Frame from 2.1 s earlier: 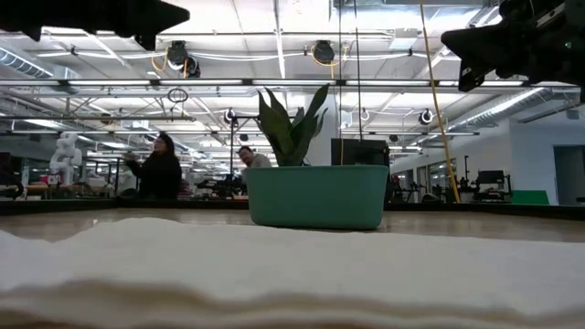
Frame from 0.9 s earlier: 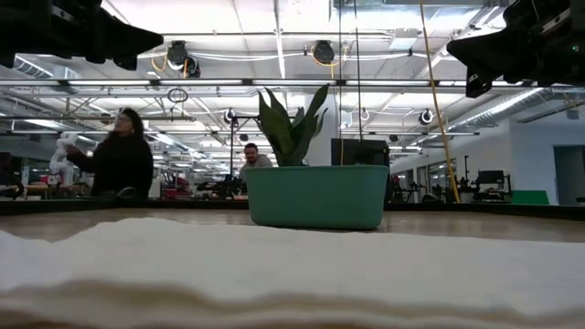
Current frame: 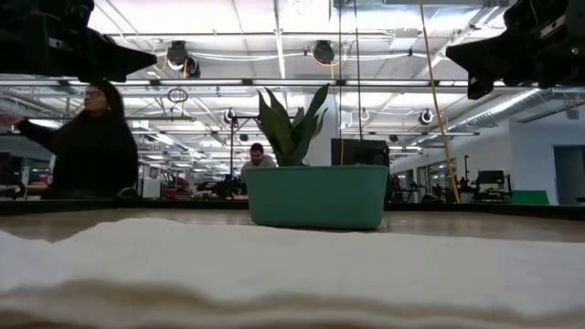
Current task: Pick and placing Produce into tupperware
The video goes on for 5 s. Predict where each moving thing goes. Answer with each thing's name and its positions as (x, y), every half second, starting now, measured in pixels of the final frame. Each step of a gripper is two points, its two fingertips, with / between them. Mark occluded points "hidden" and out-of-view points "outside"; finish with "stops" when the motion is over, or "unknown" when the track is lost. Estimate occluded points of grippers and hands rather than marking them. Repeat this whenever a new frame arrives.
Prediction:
robot's left gripper: (156, 58)/(156, 58) (143, 62)/(143, 62) (139, 52)/(139, 52) (142, 69)/(142, 69) (149, 99)/(149, 99) (153, 104)/(153, 104) (148, 126)/(148, 126) (150, 103)/(150, 103) (150, 98)/(149, 98) (147, 71)/(146, 71) (146, 78)/(146, 78)
robot's right gripper: (445, 52)/(445, 52) (450, 55)/(450, 55) (451, 54)/(451, 54) (448, 61)/(448, 61) (441, 74)/(441, 74) (434, 87)/(434, 87) (439, 109)/(439, 109) (437, 93)/(437, 93) (440, 73)/(440, 73) (455, 41)/(455, 41) (451, 80)/(451, 80)

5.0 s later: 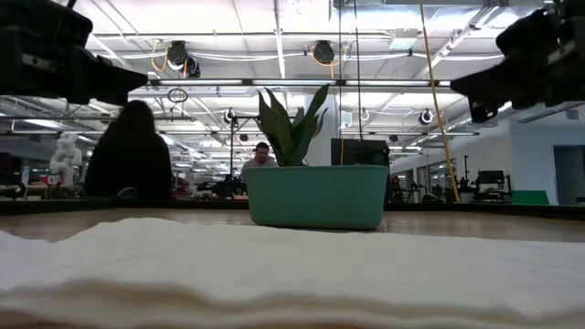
robot's left gripper: (146, 78)/(146, 78) (149, 79)/(149, 79) (152, 91)/(152, 91) (152, 92)/(152, 92) (151, 93)/(151, 93) (178, 105)/(178, 105) (202, 127)/(202, 127) (233, 157)/(233, 157) (244, 179)/(244, 179) (250, 183)/(250, 183) (251, 181)/(251, 181)
robot's right gripper: (451, 80)/(451, 80) (447, 88)/(447, 88) (445, 90)/(445, 90) (445, 89)/(445, 89) (442, 94)/(442, 94) (430, 96)/(430, 96) (425, 109)/(425, 109) (425, 122)/(425, 122) (427, 138)/(427, 138) (428, 170)/(428, 170) (408, 185)/(408, 185)

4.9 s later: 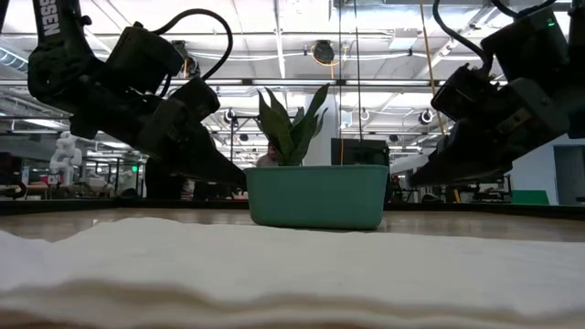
green plastic container: (317, 196) (321, 196) (326, 196) (329, 196) (346, 192) (350, 194) stops
robot's left gripper: (252, 181)/(252, 181) (259, 168)/(259, 168) (258, 170)/(258, 170) (256, 169)/(256, 169) (278, 214)/(278, 214) (284, 216)/(284, 216) (284, 217)/(284, 217) (284, 217)/(284, 217) (284, 216)/(284, 216) (284, 216)/(284, 216) (280, 221)/(280, 221)
robot's right gripper: (409, 184)/(409, 184) (406, 185)/(406, 185) (401, 185)/(401, 185) (398, 185)/(398, 185) (396, 188)/(396, 188) (400, 193)/(400, 193) (403, 191)/(403, 191) (412, 191)/(412, 191) (409, 195)/(409, 195) stops

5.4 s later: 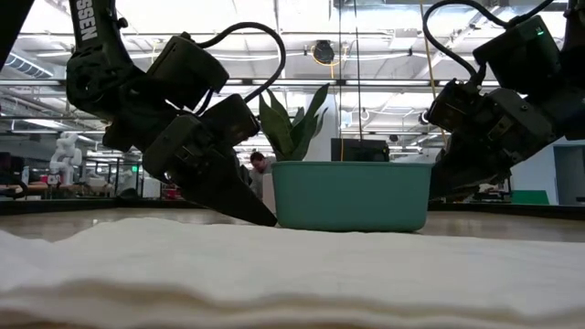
robot's left gripper: (280, 222)/(280, 221) (278, 226)/(276, 224) (278, 227)/(275, 225) (275, 231)/(271, 229) (273, 234)/(267, 231) (270, 235)/(261, 231) (254, 245)/(244, 242) (231, 212)/(221, 212) (227, 197)/(227, 197) (227, 127)/(227, 127) (200, 93)/(200, 93)
robot's right gripper: (410, 195)/(409, 197) (412, 196)/(410, 200) (412, 197)/(410, 201) (415, 197)/(410, 206) (426, 195)/(421, 206) (426, 193)/(421, 204) (427, 204)/(425, 212) (435, 174)/(431, 186) (432, 166)/(431, 166) (427, 136)/(427, 136) (429, 119)/(429, 119)

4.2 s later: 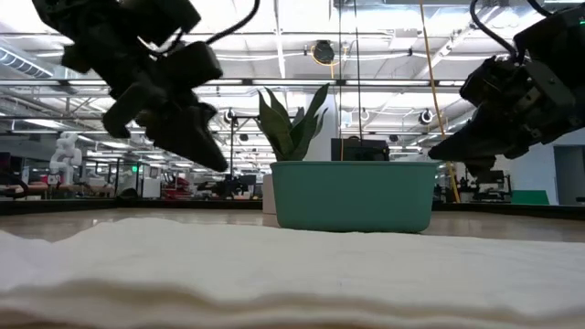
robot's left gripper: (230, 173)/(229, 173) (219, 110)/(219, 110) (185, 76)/(185, 76) (164, 70)/(164, 70) (150, 61)/(150, 61) (142, 62)/(142, 62) (136, 48)/(136, 48) (131, 51)/(131, 51) (137, 61)/(137, 61) (135, 81)/(135, 81) (126, 78)/(126, 78)
robot's right gripper: (431, 158)/(431, 158) (427, 135)/(427, 135) (431, 116)/(431, 116) (436, 99)/(436, 99) (450, 73)/(450, 73) (458, 69)/(458, 69) (459, 63)/(459, 63) (462, 58)/(462, 58) (455, 66)/(455, 66) (455, 80)/(455, 80) (457, 86)/(457, 86)

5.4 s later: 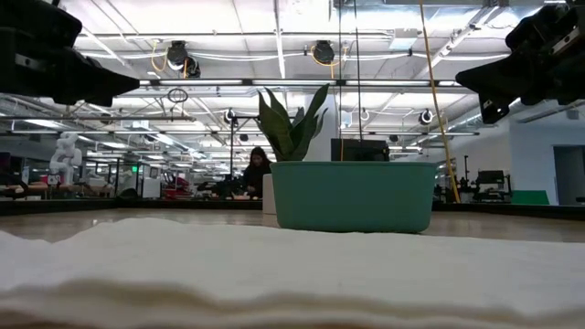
robot's right gripper: (457, 87)/(457, 87) (455, 98)/(455, 98) (456, 99)/(456, 99) (455, 92)/(455, 92) stops

